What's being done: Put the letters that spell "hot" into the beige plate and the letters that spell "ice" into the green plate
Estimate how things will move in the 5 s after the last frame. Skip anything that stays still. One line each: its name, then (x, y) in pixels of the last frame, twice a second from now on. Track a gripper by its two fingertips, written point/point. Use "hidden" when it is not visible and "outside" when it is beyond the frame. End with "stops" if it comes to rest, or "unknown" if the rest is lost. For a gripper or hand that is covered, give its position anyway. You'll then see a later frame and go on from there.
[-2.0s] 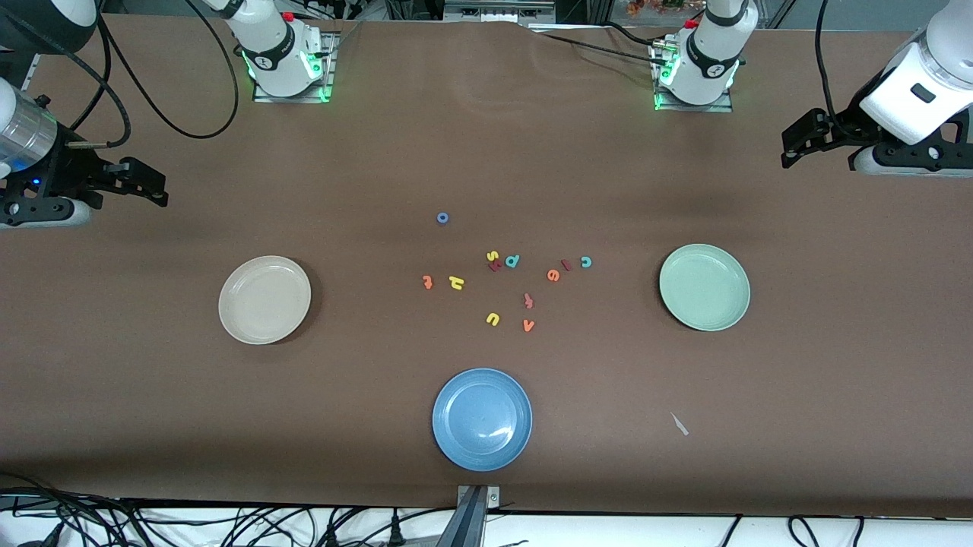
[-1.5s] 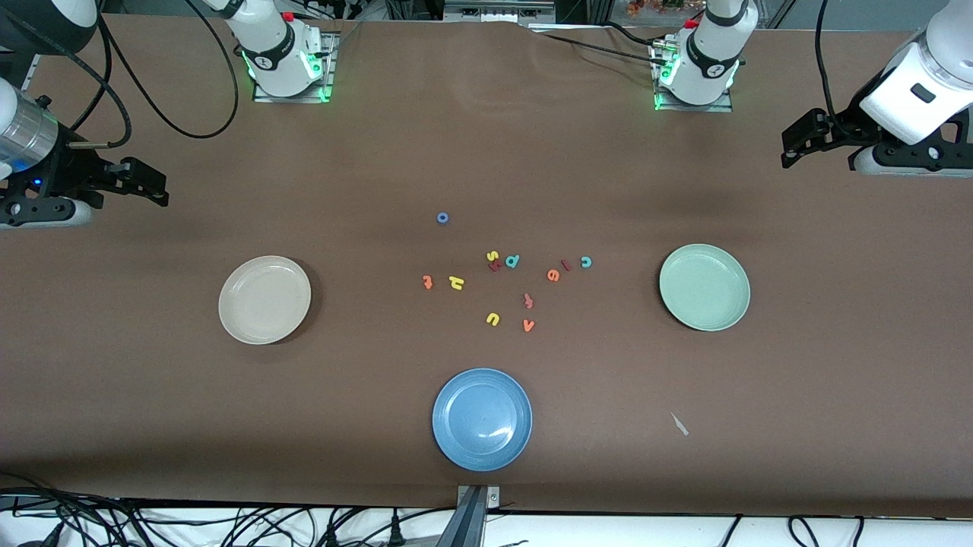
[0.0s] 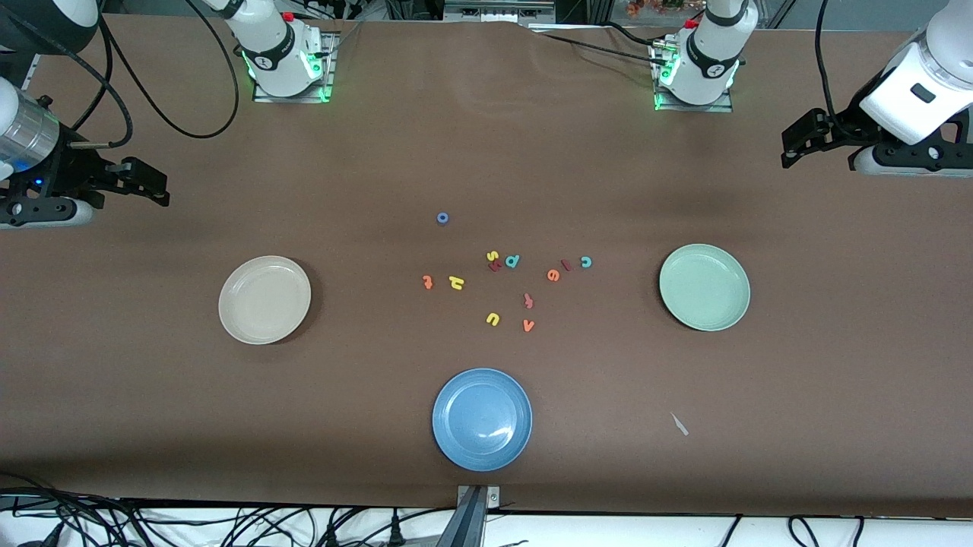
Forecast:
robot's left gripper: (785, 162)/(847, 164) (785, 162)/(847, 164) (785, 162)/(847, 164) (785, 162)/(847, 164) (785, 162)/(847, 164) (785, 162)/(847, 164) (785, 162)/(847, 164) (785, 162)/(847, 164) (785, 162)/(847, 164) (765, 156)/(826, 160) (674, 198)/(725, 210)

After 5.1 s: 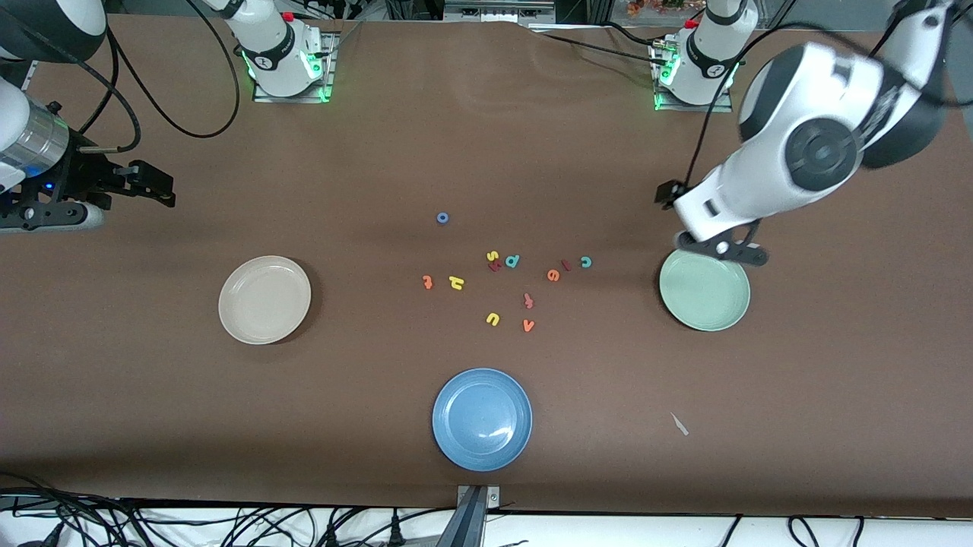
robot's left gripper: (665, 205)/(715, 217) (608, 232)/(651, 247) (593, 230)/(632, 245) (584, 226)/(619, 240) (570, 234)/(602, 252) (572, 244)/(596, 260) (572, 255)/(594, 272) (576, 259)/(591, 271) (584, 264)/(592, 270) (644, 271)/(654, 277) (704, 277)/(720, 287)
robot's right gripper: (113, 205)/(171, 202) (187, 225)/(241, 227) (291, 249)/(338, 257) (355, 263)/(397, 270) (378, 274)/(419, 279) (397, 273)/(436, 279) (406, 272)/(445, 277) (405, 277)/(441, 280) (410, 281)/(439, 283) stops

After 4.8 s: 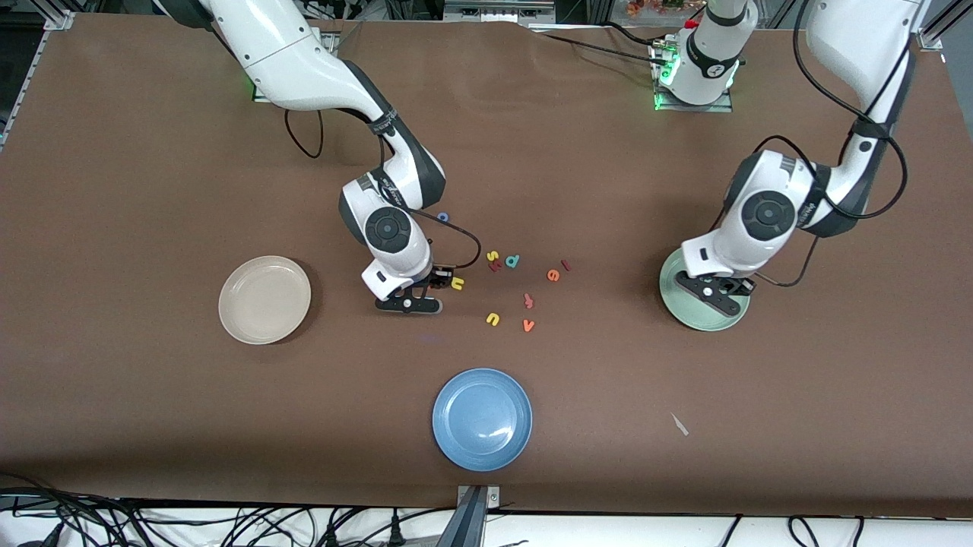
robot's left gripper: (703, 280)/(713, 287) (686, 270)/(718, 290) (656, 264)/(694, 283) (602, 255)/(644, 260) (552, 263)/(591, 250) (549, 270)/(584, 257) (557, 266)/(576, 258) (558, 263)/(574, 257) (564, 260)/(566, 259) (574, 264)/(576, 263) (646, 278)/(648, 277)
robot's right gripper: (414, 283)/(437, 285) (418, 284)/(434, 285) (421, 284)/(431, 285) (423, 284)/(431, 284) (404, 291)/(412, 291) (319, 303)/(328, 303) (276, 304)/(284, 303) (262, 299)/(295, 296) (323, 280)/(363, 285) (374, 254)/(413, 263) (403, 229)/(442, 238)

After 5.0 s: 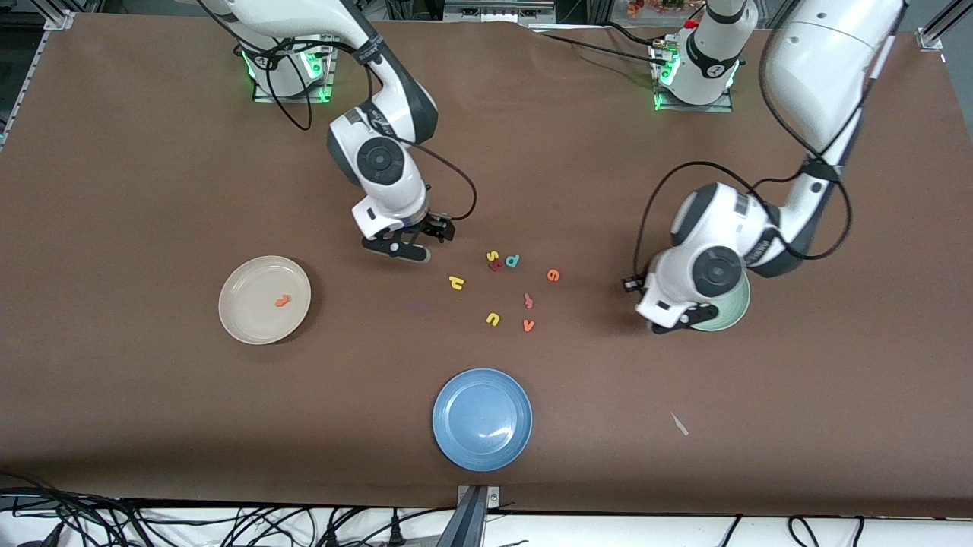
robot's left gripper: (642, 277)/(645, 277) (689, 285)/(696, 284) (643, 282)/(678, 278) (559, 265)/(600, 265) (535, 263)/(570, 269) (535, 267)/(561, 272) (543, 271)/(553, 273) (585, 285)/(596, 287) (670, 287)/(682, 290) (697, 280)/(708, 282) (684, 279)/(722, 286)
robot's right gripper: (402, 230)/(440, 239) (420, 215)/(458, 222) (422, 212)/(458, 218) (423, 213)/(455, 217) (427, 215)/(452, 218) (431, 216)/(449, 219) (435, 217)/(446, 218) (438, 218)/(449, 220) (399, 233)/(410, 234) (328, 265)/(340, 265) (260, 288)/(273, 287)

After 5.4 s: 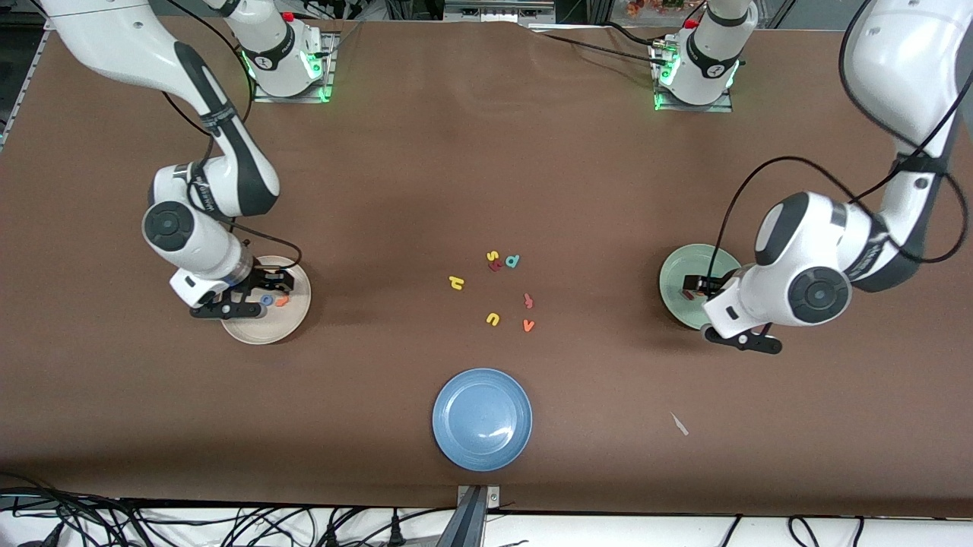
robot's left gripper: (694, 284)/(739, 292) (760, 261)/(819, 266) (791, 228)/(855, 234) (801, 228)/(863, 233) (800, 228)/(862, 233) (798, 227)/(860, 233) (795, 226)/(857, 233) (794, 226)/(856, 233) (796, 226)/(859, 233) (785, 214)/(848, 220) (792, 199)/(852, 201)
robot's right gripper: (251, 292)/(285, 292) (320, 280)/(361, 283) (373, 267)/(414, 263) (416, 265)/(450, 245) (428, 281)/(456, 253) (442, 281)/(467, 253) (444, 289)/(466, 259) (445, 294)/(462, 267) (450, 290)/(459, 277) (452, 288)/(458, 280) (434, 288)/(441, 280)

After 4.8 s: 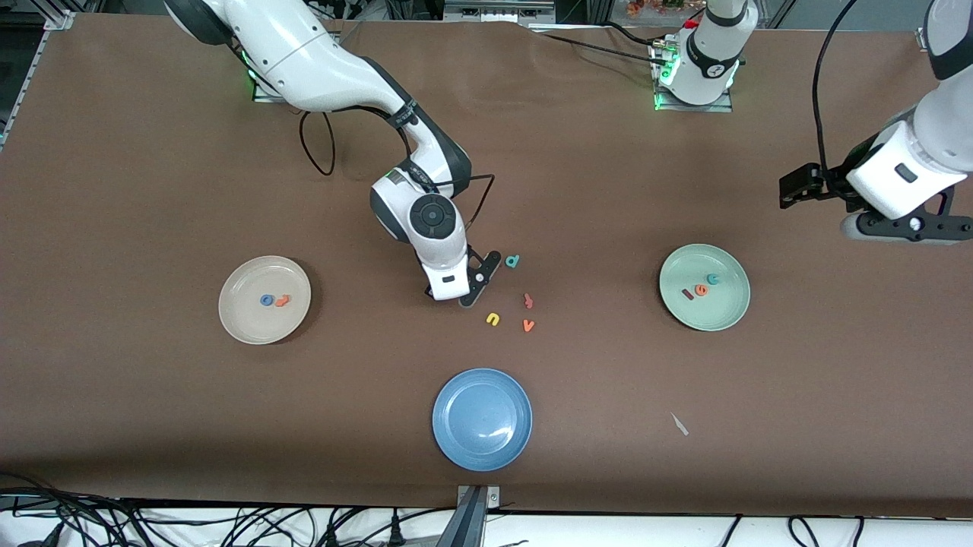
yellow letter h: hidden hidden (334, 309) (293, 314) stops
robot's left gripper: (784, 202)/(845, 206) (778, 186)/(839, 190) stops
robot's right gripper: (448, 287)/(455, 278) (403, 288)/(412, 281) (315, 312)/(326, 308) (272, 314)/(283, 313) (251, 311)/(286, 312) (211, 292)/(256, 295) (152, 231)/(205, 235) (115, 216)/(173, 221) (100, 217)/(159, 222) (105, 218)/(162, 222) (108, 218)/(165, 223)

